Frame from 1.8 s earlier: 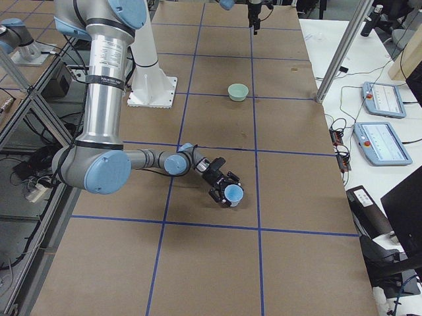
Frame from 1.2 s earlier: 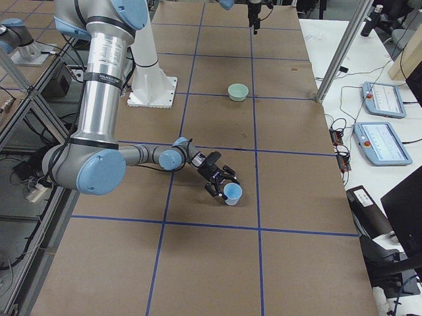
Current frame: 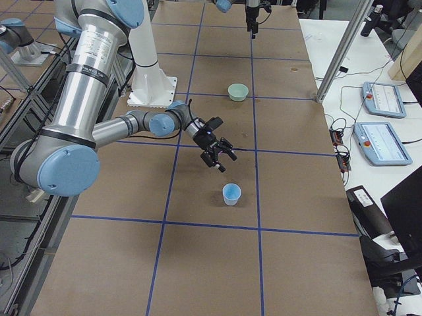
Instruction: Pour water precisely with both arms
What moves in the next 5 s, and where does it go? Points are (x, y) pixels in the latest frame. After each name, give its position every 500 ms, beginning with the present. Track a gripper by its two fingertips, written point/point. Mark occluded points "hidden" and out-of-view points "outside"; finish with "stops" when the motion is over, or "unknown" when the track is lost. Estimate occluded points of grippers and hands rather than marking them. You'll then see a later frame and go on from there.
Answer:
pale green bowl: (238, 92) hidden hidden hidden (238, 92) (238, 92) (237, 93) (239, 82) (243, 66) (244, 52) (240, 45)
robot's left gripper: (250, 31)/(254, 38) (246, 43)/(251, 49) (243, 58)/(247, 62) (239, 73)/(242, 79) (238, 81)/(241, 88) (236, 86)/(237, 90) (236, 88)/(236, 89) (237, 83)/(237, 83) (242, 65)/(242, 65) (246, 43)/(246, 43) (242, 31)/(242, 31)
robot's right gripper: (236, 161)/(225, 172) (243, 156)/(238, 165) (253, 159)/(255, 173) (257, 164)/(261, 181) (256, 165)/(259, 183) (256, 165)/(259, 184) (256, 166)/(259, 185) (257, 167)/(259, 186) (254, 170)/(257, 190) (244, 179)/(247, 200) (236, 185)/(238, 206)

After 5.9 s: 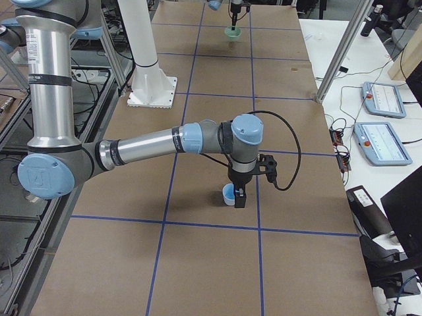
robot's left gripper: (234, 29)/(234, 30) (233, 30)/(233, 30) (233, 31)/(233, 31) (233, 31)/(233, 31) (235, 27)/(234, 32) (238, 19)/(238, 24) (247, 1)/(245, 8) outside outside stops

